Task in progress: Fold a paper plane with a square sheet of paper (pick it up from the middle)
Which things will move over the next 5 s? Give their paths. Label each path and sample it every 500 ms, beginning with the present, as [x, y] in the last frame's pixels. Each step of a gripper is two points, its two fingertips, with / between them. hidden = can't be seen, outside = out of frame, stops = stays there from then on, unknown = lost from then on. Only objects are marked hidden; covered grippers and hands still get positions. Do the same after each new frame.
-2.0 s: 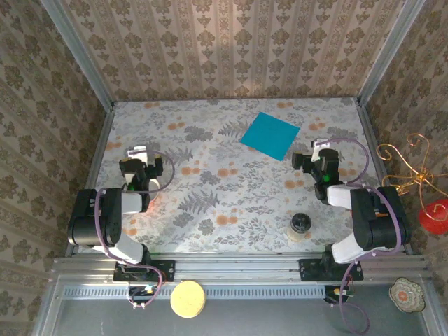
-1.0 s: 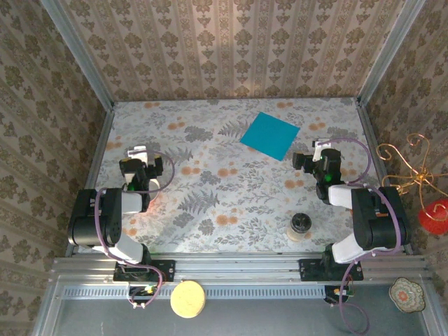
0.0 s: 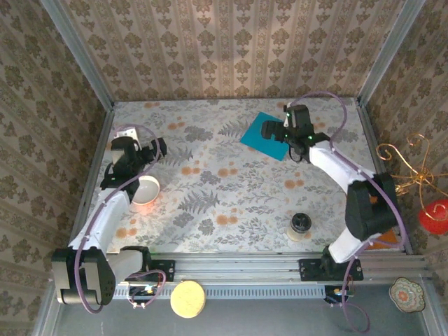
teal square paper sheet: [270, 136] [270, 136] [270, 136] [270, 136] [249, 165] [242, 184] [239, 192] [239, 191] [236, 189] [234, 187] [232, 186]
robot's left gripper: [135, 148]/[159, 141] [172, 163]/[191, 155] [212, 169]/[228, 161] [216, 171]/[230, 162] [204, 169]/[216, 159] [204, 175]/[214, 169] [221, 190]/[233, 185] [221, 191]/[228, 187] [223, 190]/[229, 185] [221, 187]/[232, 179] [224, 186]/[235, 178]
robot's right gripper: [268, 127]/[292, 130] [258, 131]/[275, 138] [260, 132]/[272, 138] [261, 138]/[272, 143] [244, 169]/[256, 172] [242, 179]/[254, 182] [254, 181]/[262, 183] [254, 187]/[261, 188] [247, 186]/[253, 188] [242, 186]/[247, 188] [238, 185]/[243, 187]

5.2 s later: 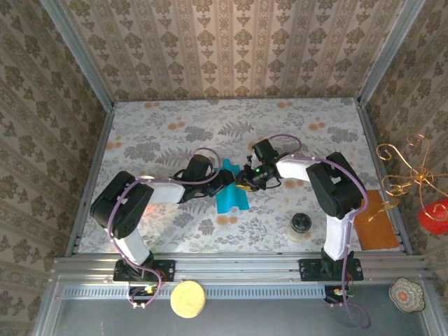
teal square paper sheet: [232, 186] [227, 185] [226, 159] [224, 151] [225, 152] [245, 150] [247, 169] [241, 184] stops
robot's left gripper: [224, 187]/[234, 180] [219, 182]/[224, 179] [218, 153]/[222, 150] [219, 150]/[222, 147] [216, 150]/[218, 147] [194, 160]/[205, 150] [189, 171]/[203, 161] [198, 182]/[213, 174] [216, 189]/[230, 184] [228, 184]/[238, 180] [231, 187]/[238, 185]
robot's right gripper: [236, 185]/[242, 188] [248, 178]/[257, 183] [239, 152]/[248, 159] [232, 150]/[237, 155] [235, 152]/[236, 153] [255, 147]/[256, 147] [246, 155]/[247, 155] [239, 180]/[240, 180] [246, 184]/[246, 184] [249, 183]/[249, 184] [249, 184]/[252, 186]

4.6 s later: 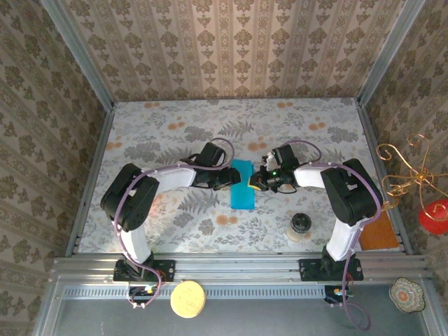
robot's left gripper: [229, 184]/[239, 181] [230, 187]/[237, 185] [230, 188]/[238, 186] [230, 189]/[238, 187] [230, 189]/[238, 188] [230, 189]/[238, 188] [230, 189]/[238, 188] [230, 190]/[238, 188] [225, 181]/[234, 179] [245, 179]/[245, 179] [245, 184]/[246, 184]
robot's right gripper: [249, 184]/[250, 184] [252, 182]/[256, 184] [257, 171]/[262, 173] [256, 175]/[260, 177] [254, 178]/[258, 179] [251, 183]/[253, 184] [247, 186]/[250, 186] [249, 189]/[250, 190] stops

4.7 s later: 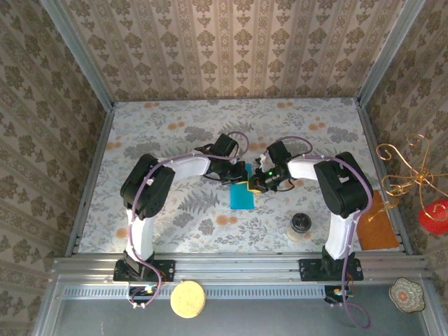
robot's left gripper: [247, 181]/[247, 181] [242, 187]/[242, 187] [223, 185]/[223, 185] [242, 176]/[242, 176] [230, 176]/[230, 176] [239, 172]/[240, 172] [229, 169]/[229, 169] [236, 166]/[237, 166] [231, 163]/[231, 163] [223, 160]/[223, 160] [241, 189]/[241, 188]

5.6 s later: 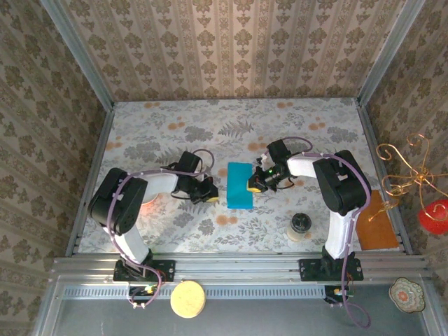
teal square paper sheet: [240, 186] [240, 186] [240, 186] [240, 186] [240, 186] [238, 177] stops
robot's left gripper: [219, 197]/[219, 197] [237, 197]/[238, 197] [220, 206]/[220, 206] [237, 199]/[237, 199] [223, 213]/[223, 212] [216, 182]/[219, 181] [229, 172]/[234, 170] stops
robot's right gripper: [250, 191]/[250, 192] [250, 191]/[250, 191] [250, 191]/[250, 191] [250, 190]/[250, 191] [250, 189]/[250, 190] [242, 176]/[247, 177] [253, 182]/[262, 186] [251, 188]/[259, 192] [249, 190]/[255, 194] [250, 192]/[254, 194] [249, 189]/[252, 191]

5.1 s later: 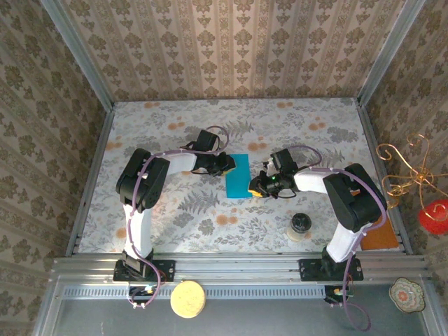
robot's left gripper: [231, 170]/[235, 167] [230, 167]/[232, 166] [230, 169]/[231, 169] [230, 169]/[231, 169] [231, 169]/[231, 169] [231, 169]/[232, 169] [231, 169]/[232, 169] [231, 169]/[232, 169] [231, 169]/[232, 169] [228, 169]/[230, 168] [217, 171]/[222, 168]
robot's right gripper: [249, 189]/[252, 190] [251, 189]/[252, 189] [248, 184]/[248, 184] [238, 183]/[239, 183] [237, 180]/[237, 180] [237, 180]/[238, 180] [237, 180]/[238, 180] [237, 179]/[237, 179] [237, 180]/[237, 181] [234, 178]/[238, 180] [231, 176]/[238, 180]

